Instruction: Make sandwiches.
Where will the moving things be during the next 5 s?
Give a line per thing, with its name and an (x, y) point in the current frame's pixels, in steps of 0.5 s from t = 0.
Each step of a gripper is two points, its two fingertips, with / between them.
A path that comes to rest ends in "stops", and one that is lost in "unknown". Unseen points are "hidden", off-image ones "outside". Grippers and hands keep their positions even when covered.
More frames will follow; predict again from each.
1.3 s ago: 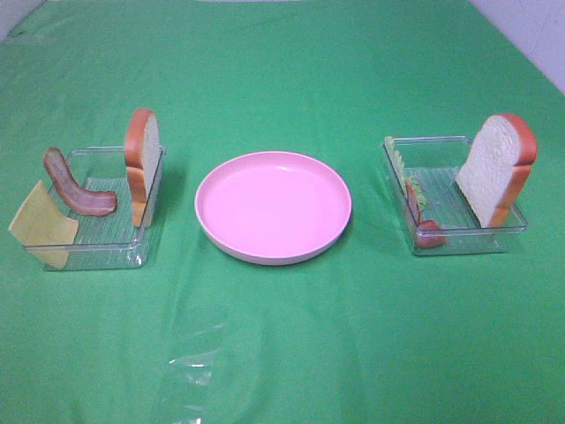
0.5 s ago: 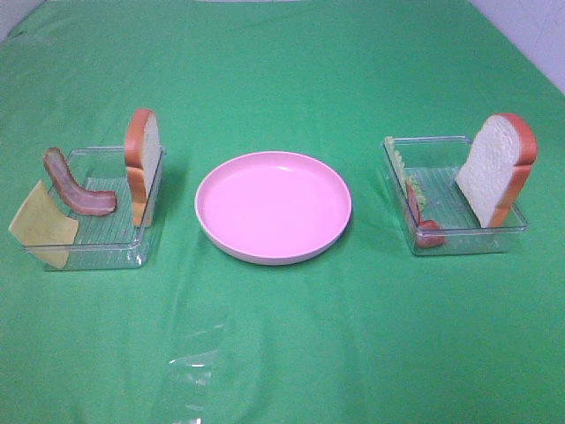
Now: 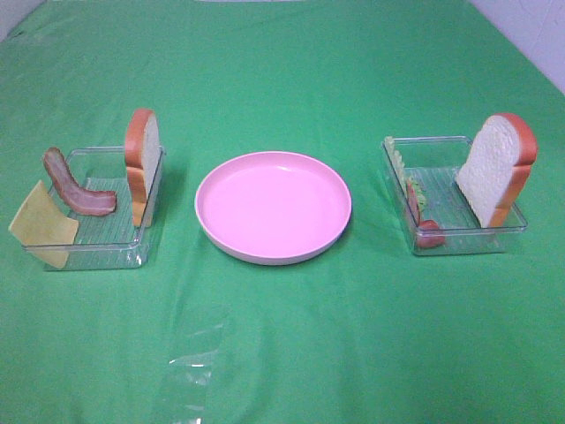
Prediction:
white bread slice: (496, 169) (496, 169) (496, 169) (496, 169) (496, 169) (496, 169) (489, 172) (494, 157) (522, 91) (476, 70) (299, 73)
black robot gripper: outside outside outside (465, 129)/(544, 129) (458, 150)/(535, 149) (459, 169)/(528, 162) (479, 171)/(505, 164) (489, 155)/(509, 149) (519, 87)/(537, 83) (472, 62)/(489, 64) (296, 65)/(314, 69)

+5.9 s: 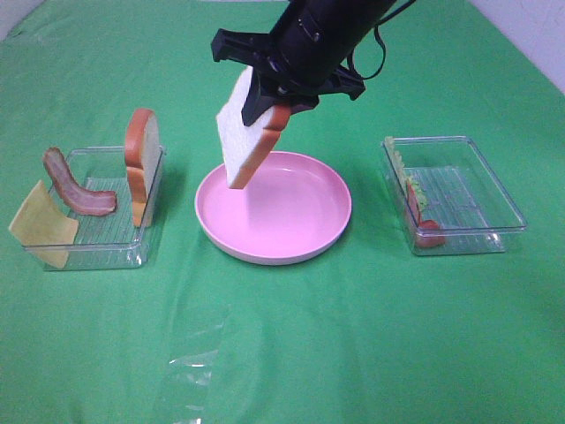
white bread slice: (252, 128) (261, 180) (269, 186) (279, 188) (285, 200) (287, 206) stops
black robot gripper: (247, 125)/(266, 126) (255, 174)/(274, 176) (246, 179)/(292, 184) (254, 186)/(320, 181) (268, 137)/(339, 122) (296, 110)/(369, 95) (337, 118)/(411, 105) (369, 125)/(445, 114) (371, 140)/(434, 131) (374, 159)/(421, 152) (382, 170)/(411, 165)

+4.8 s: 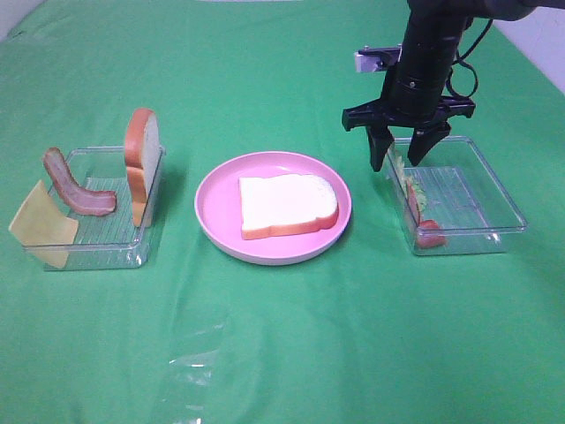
pale green lettuce leaf: (405, 176) (406, 176) (405, 162) (397, 94) (411, 63) (343, 100) (274, 138) (228, 156) (243, 189) (257, 188) (263, 191)
black robot gripper: (376, 170)/(413, 165) (390, 169)/(408, 165) (399, 154)/(404, 152) (404, 85)/(409, 82) (410, 53)/(415, 51) (341, 90)/(347, 88) (273, 128)/(278, 125) (225, 147)/(232, 145) (240, 178)/(245, 176) (261, 175)/(266, 173) (264, 177)/(278, 170)

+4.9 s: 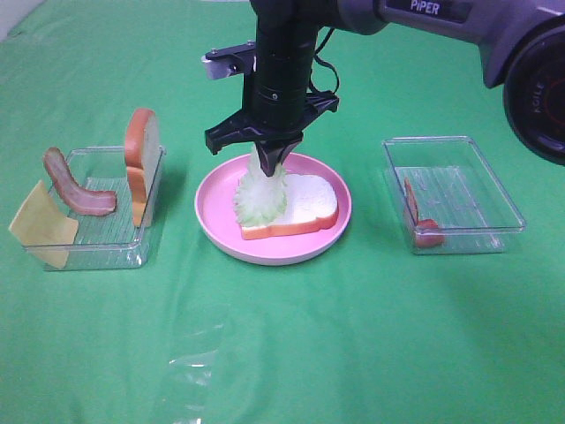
pale green lettuce leaf: (261, 189) (275, 201) stops
black robot gripper: (267, 176)/(272, 173) (252, 186)/(316, 153) (258, 174)/(324, 140) (368, 84)/(446, 65) (414, 61)/(498, 54) (413, 133)/(496, 129) (392, 187)/(469, 189) (381, 199)/(455, 204) (374, 203)/(445, 204) (381, 203)/(443, 201) (401, 204)/(423, 202)

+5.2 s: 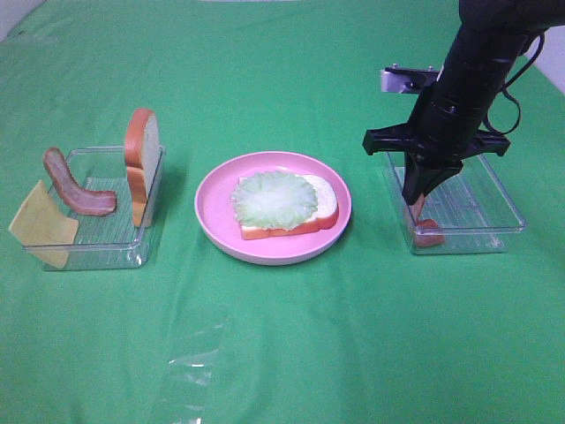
bacon strip: (423, 221) (427, 212) (432, 166) (406, 122) (295, 146) (239, 164) (240, 171) (255, 177) (270, 182) (282, 189) (288, 193)
black robot gripper: (409, 204)/(415, 202) (421, 197)/(428, 195) (438, 146)/(445, 144) (413, 100)/(419, 98) (295, 131)/(301, 130) (238, 153)/(244, 152) (243, 161)/(249, 159) (264, 165)/(270, 162) (285, 168)/(292, 165) (289, 179)/(324, 155) (290, 180)/(356, 134)

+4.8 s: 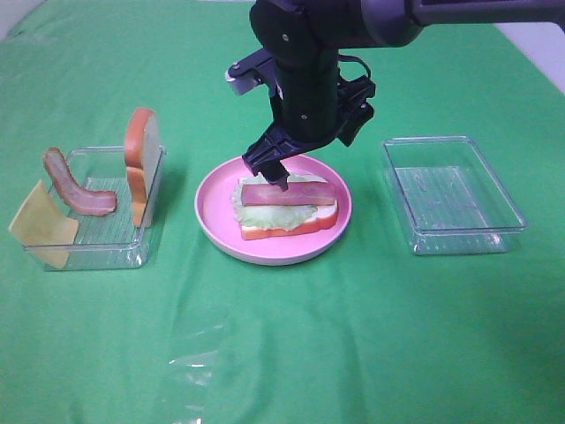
black robot gripper: (284, 189)/(347, 145) (306, 168)/(378, 119) (341, 151)/(425, 95) (496, 245)/(563, 203) outside outside outside outside outside outside outside

